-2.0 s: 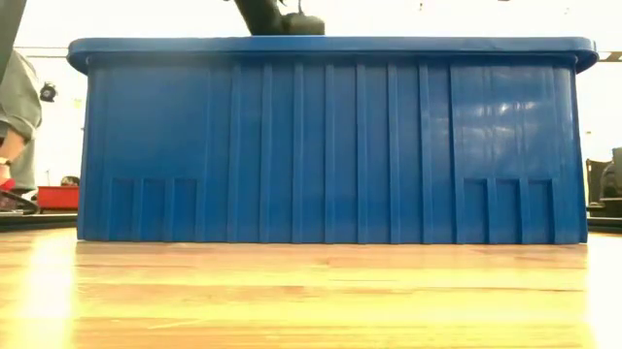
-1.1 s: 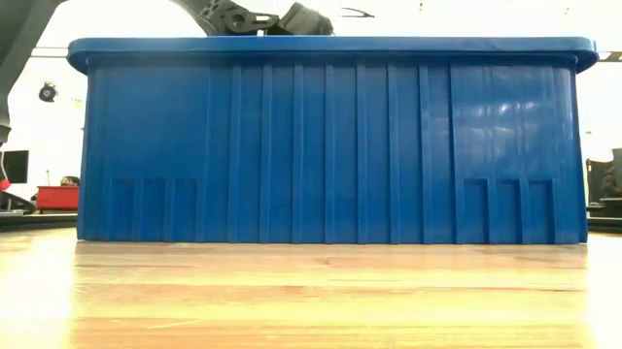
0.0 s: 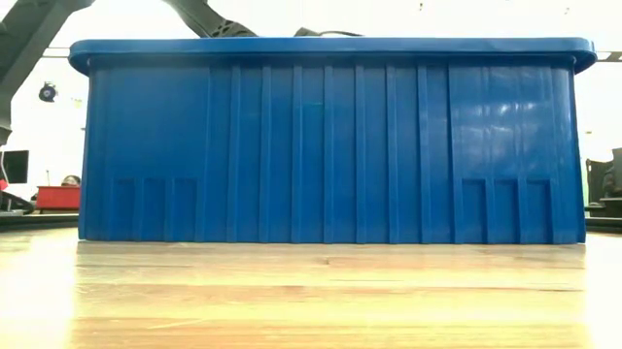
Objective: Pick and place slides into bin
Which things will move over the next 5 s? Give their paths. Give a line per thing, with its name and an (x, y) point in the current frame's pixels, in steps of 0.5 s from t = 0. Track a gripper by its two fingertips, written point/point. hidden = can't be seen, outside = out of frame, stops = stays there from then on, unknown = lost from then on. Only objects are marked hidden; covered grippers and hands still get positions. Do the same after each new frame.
left gripper: (287, 179)/(326, 179) (277, 150)/(316, 150) (287, 73)/(321, 68) outside outside outside outside outside outside outside outside

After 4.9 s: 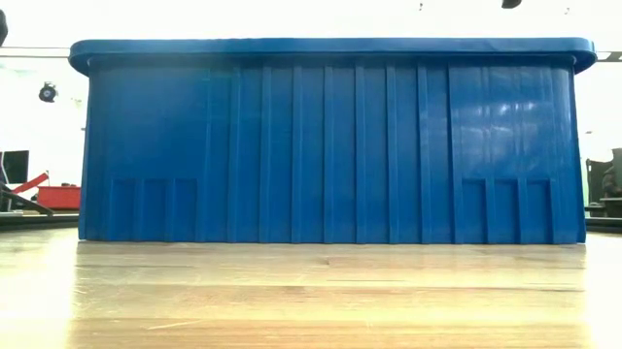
black slide sandal: hidden hidden hidden (8, 199) (34, 196) (291, 79) (409, 38) (423, 28) (352, 25) (310, 23) hidden
left gripper: outside outside outside outside (15, 160)/(44, 145) outside outside outside outside outside (204, 97)/(224, 92)

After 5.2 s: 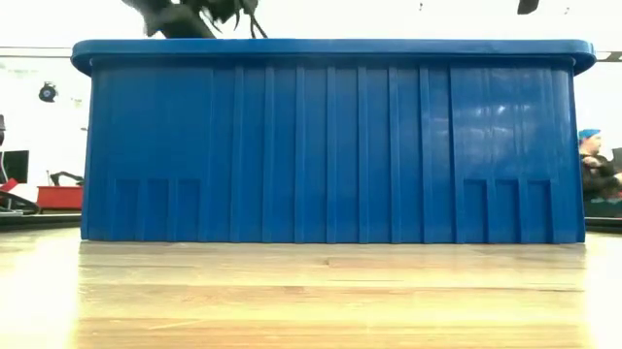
left gripper: (204, 97)/(224, 92) (199, 141)/(219, 138) (199, 165)/(219, 163) (195, 175)/(223, 174) (191, 185)/(227, 185) (190, 173)/(228, 172) (190, 146)/(228, 143) (225, 82)/(256, 78) outside outside outside

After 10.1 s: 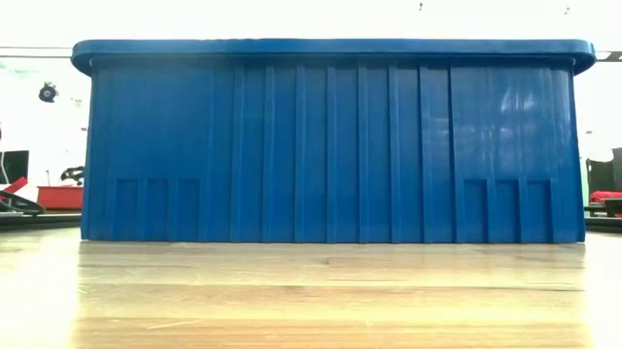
black slide sandal: hidden hidden hidden hidden (410, 5) (406, 8) (404, 9) (403, 9) (354, 11) hidden hidden
left gripper: outside outside outside outside outside outside outside outside outside (219, 68)/(238, 66) (225, 94)/(246, 92)

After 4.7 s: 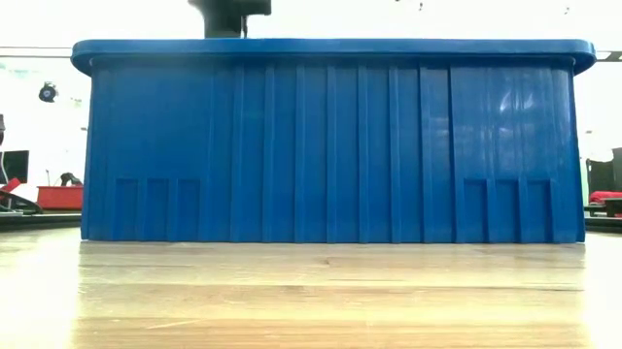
left gripper: (219, 68)/(238, 66) (230, 111)/(251, 110) (241, 154)/(264, 153) (245, 179)/(275, 179) (240, 168)/(277, 168) (235, 116)/(274, 113) (224, 53)/(270, 44) outside outside outside (89, 50)/(113, 45)

